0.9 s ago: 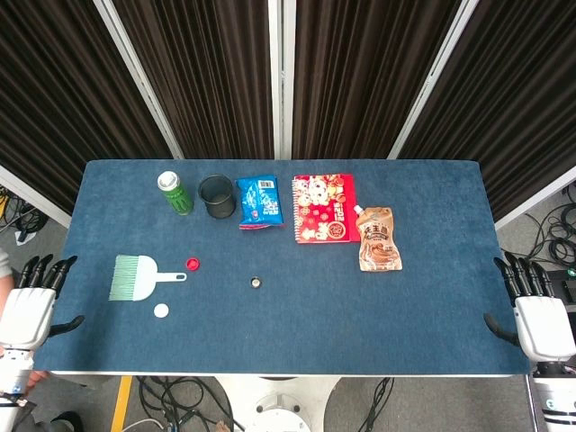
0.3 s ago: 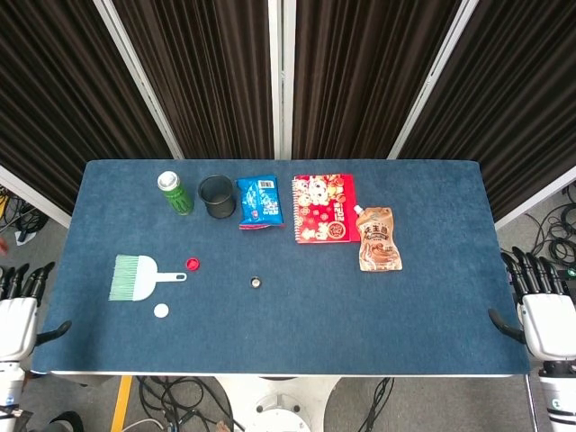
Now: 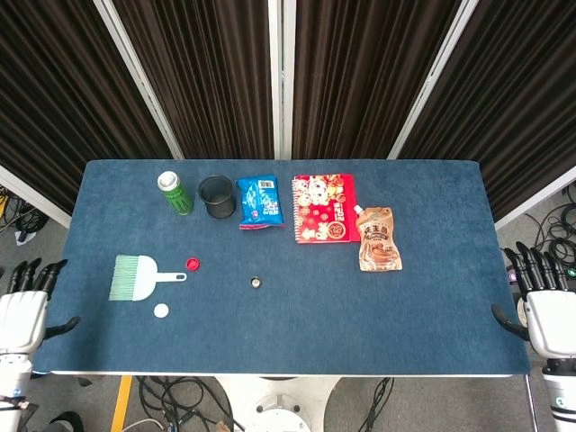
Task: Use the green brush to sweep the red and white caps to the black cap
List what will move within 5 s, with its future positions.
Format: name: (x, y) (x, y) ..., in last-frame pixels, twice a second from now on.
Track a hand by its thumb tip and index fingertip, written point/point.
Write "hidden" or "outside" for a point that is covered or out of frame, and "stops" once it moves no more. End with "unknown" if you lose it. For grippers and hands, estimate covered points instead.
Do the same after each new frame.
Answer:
green brush: (140, 277) (140, 277) (140, 277) (140, 277) (140, 277) (141, 277) (143, 276) (143, 282) (154, 296) (178, 296) (199, 275)
left robot hand: (78, 319)/(66, 261) (132, 283)/(139, 251) (162, 288)/(172, 258) (163, 284)/(174, 259) (166, 283)/(176, 262) (167, 282)/(177, 264) (160, 279)/(168, 258) (155, 282)/(160, 260) (166, 296)/(170, 275) (190, 294)/(192, 272) (210, 270)/(211, 249)
right robot hand: (493, 306)/(505, 249) (499, 295)/(510, 237) (501, 296)/(515, 239) (502, 298)/(517, 240) (503, 297)/(519, 239) (505, 299)/(520, 241) (503, 297)/(519, 240) (502, 295)/(518, 237) (503, 294)/(519, 237) (507, 295)/(523, 238) (510, 296)/(529, 240)

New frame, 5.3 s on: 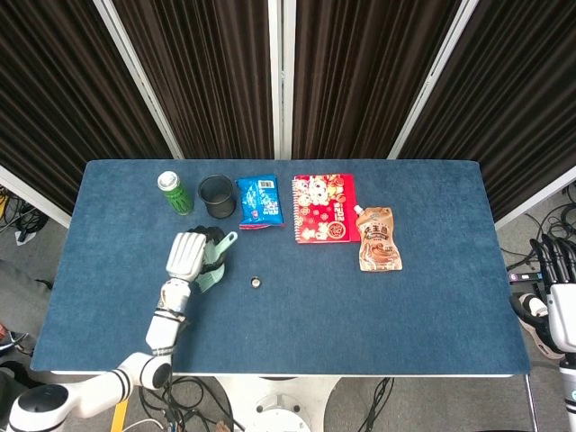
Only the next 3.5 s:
green brush: (212, 263) (205, 259) (205, 261) (234, 274) (231, 272) (189, 262) (178, 272) (179, 272)
red cap: hidden hidden (203, 260) hidden hidden (251, 274) stops
white cap: hidden hidden (208, 273) hidden hidden (248, 288) stops
left robot hand: (223, 258)/(224, 238) (215, 256)/(217, 235) (218, 257)/(222, 236) (249, 271)/(255, 251) (247, 270)/(253, 249) (206, 263)/(215, 239) (177, 276)/(191, 239) (108, 265)/(104, 217)

